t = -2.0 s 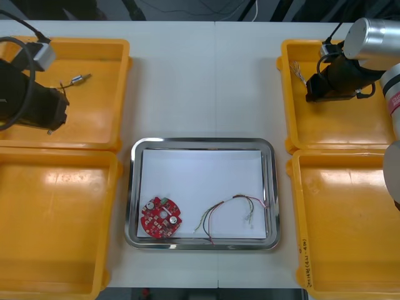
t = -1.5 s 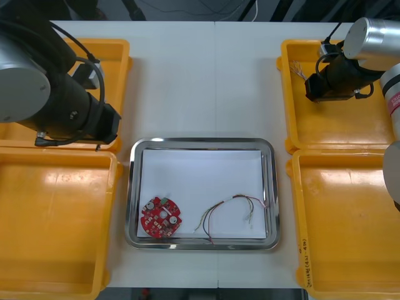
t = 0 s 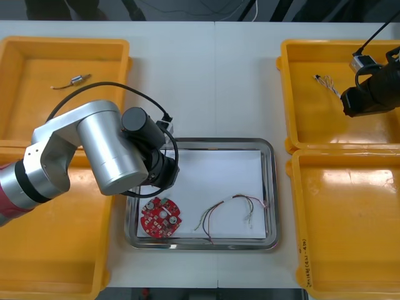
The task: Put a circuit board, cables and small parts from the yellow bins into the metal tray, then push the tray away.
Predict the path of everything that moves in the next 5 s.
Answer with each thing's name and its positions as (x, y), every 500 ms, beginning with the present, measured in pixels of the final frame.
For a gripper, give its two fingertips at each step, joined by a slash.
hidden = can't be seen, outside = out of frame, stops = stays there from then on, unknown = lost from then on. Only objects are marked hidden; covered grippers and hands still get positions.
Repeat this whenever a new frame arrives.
black and white twisted cable: (334, 96) (334, 97) (333, 97) (333, 98) (333, 98) (333, 98) (333, 98) (333, 98) (334, 98) (338, 91) (352, 72)
robot's left gripper: (164, 175)/(159, 173) (166, 178)/(156, 175) (170, 177)/(151, 171) (147, 152)/(126, 151) (111, 126)/(90, 121) (78, 116)/(57, 114) (60, 116)/(40, 113) (71, 98)/(51, 95) (66, 92)/(48, 89) (59, 90)/(41, 85) (65, 91)/(47, 85)
robot's right gripper: (345, 114)/(346, 113) (346, 118)/(347, 118) (338, 119)/(355, 117) (340, 110)/(358, 107) (339, 99)/(357, 97) (330, 104)/(347, 102) (329, 107)/(345, 106) (325, 106)/(341, 105) (333, 105)/(333, 105) (336, 98)/(337, 98) (352, 77)/(352, 76)

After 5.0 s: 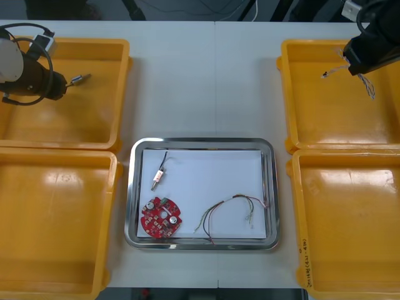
small silver solenoid with wire: (74, 81) (76, 81) (77, 81) (78, 86) (76, 95) (73, 104) (70, 110) stops
black and white twisted cable: (352, 72) (307, 92) (268, 115) (247, 146) (224, 158) (223, 165) (222, 168) stops
robot's left gripper: (65, 91)/(47, 85) (58, 88)/(57, 87) (58, 89)/(57, 89) (65, 90)/(64, 90) (60, 103)/(59, 102) (55, 115)/(54, 114) (62, 120)/(46, 112) (58, 125)/(41, 117) (51, 113)/(34, 105) (56, 103)/(39, 95) (69, 107)/(53, 99)
robot's right gripper: (352, 77)/(352, 76) (320, 63)/(320, 62) (269, 122)/(270, 121) (249, 147)/(249, 146) (225, 162)/(225, 161) (225, 168)/(225, 167) (224, 172)/(224, 168) (226, 183)/(227, 164) (237, 179)/(242, 158) (249, 131)/(265, 116) (328, 105)/(350, 100)

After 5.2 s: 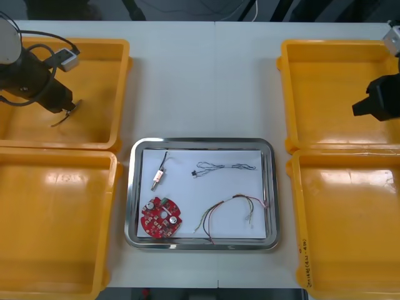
small silver solenoid with wire: (69, 111) (69, 111) (69, 111) (69, 111) (64, 108) (57, 102) hidden hidden hidden hidden hidden
robot's left gripper: (73, 109)/(60, 99) (81, 115)/(69, 104) (81, 116)/(68, 106) (77, 113)/(72, 109) (71, 113)/(66, 110) (66, 104)/(61, 100) (74, 98)/(68, 95) (101, 101)/(93, 100) (133, 125)/(126, 123) (161, 148)/(154, 147) (174, 164)/(167, 163)
robot's right gripper: (352, 112)/(375, 109) (384, 141)/outside (389, 149)/outside stops

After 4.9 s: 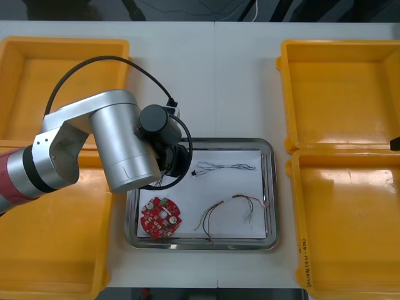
robot's left gripper: (173, 162)/(167, 161) (174, 165)/(167, 164) (182, 165)/(162, 162) (176, 153)/(156, 153) (139, 125)/(117, 126) (78, 114)/(55, 116) (26, 130)/(2, 129) (1, 153)/outside outside stops
robot's right gripper: (391, 147)/outside (391, 147)/outside (390, 147)/outside (390, 147)/outside (388, 148)/outside (376, 149)/(399, 149) (316, 148)/(335, 140) (261, 176)/(276, 160) (203, 211)/(214, 190) (204, 231)/(207, 207) (205, 242)/(206, 219)

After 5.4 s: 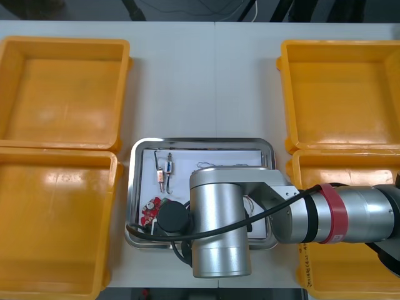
small silver solenoid with wire: (159, 174) (159, 174) (159, 174) (159, 174) (159, 174) (160, 172) (159, 171) (162, 160) (160, 142) (163, 124) (166, 107)
small silver solenoid with wire: (168, 170) (168, 170) (168, 170) (168, 170) (168, 170) (169, 169) (169, 167) (171, 156) (169, 139) (172, 121) (175, 104)
black and white twisted cable: (222, 168) (222, 168) (222, 168) (222, 168) (222, 168) (222, 167) (222, 166) (223, 154) (220, 135) (222, 118) (223, 102)
metal tray with white liner: (202, 193) (202, 193) (202, 193) (202, 193) (202, 193) (202, 192) (202, 190) (204, 177) (202, 157) (204, 138) (206, 121)
round red circuit board: (161, 217) (161, 217) (161, 217) (161, 217) (161, 217) (161, 216) (161, 215) (164, 202) (163, 183) (165, 163) (168, 144)
multicoloured wire harness: (229, 212) (229, 212) (229, 212) (229, 212) (229, 212) (229, 211) (229, 209) (231, 196) (229, 175) (230, 156) (232, 138)
robot's right gripper: (203, 248)/(204, 225) (201, 253)/(202, 230) (199, 257)/(200, 234) (200, 256)/(201, 234) (198, 256)/(200, 234) (196, 248)/(197, 241) (197, 246)/(197, 239) (200, 232)/(200, 225) (199, 207)/(199, 202) (201, 187)/(201, 182) (202, 167)/(202, 162)

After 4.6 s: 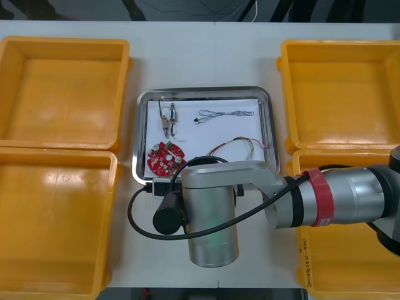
small silver solenoid with wire: (164, 120) (166, 104) (169, 89) (172, 75) (172, 63) (171, 58) stops
small silver solenoid with wire: (173, 118) (175, 101) (177, 87) (180, 73) (180, 62) (179, 56) stops
black and white twisted cable: (223, 115) (223, 99) (225, 86) (226, 72) (226, 62) (225, 56) (225, 54) hidden hidden hidden (225, 54)
metal tray with white liner: (205, 135) (206, 117) (207, 102) (209, 88) (208, 76) (208, 70) stops
round red circuit board: (166, 159) (168, 141) (170, 125) (172, 109) (172, 97) (171, 91) stops
multicoloured wire harness: (231, 152) (232, 135) (233, 121) (233, 106) (233, 95) (232, 88) stops
robot's right gripper: (201, 183)/(201, 178) (202, 163)/(202, 158) (200, 143)/(200, 139) (205, 128)/(205, 124) (202, 116)/(203, 112) (202, 108)/(203, 104) (201, 113)/(202, 94) (200, 112)/(204, 93) (200, 117)/(209, 95) (232, 111)/(249, 91) (304, 113)/(327, 107)

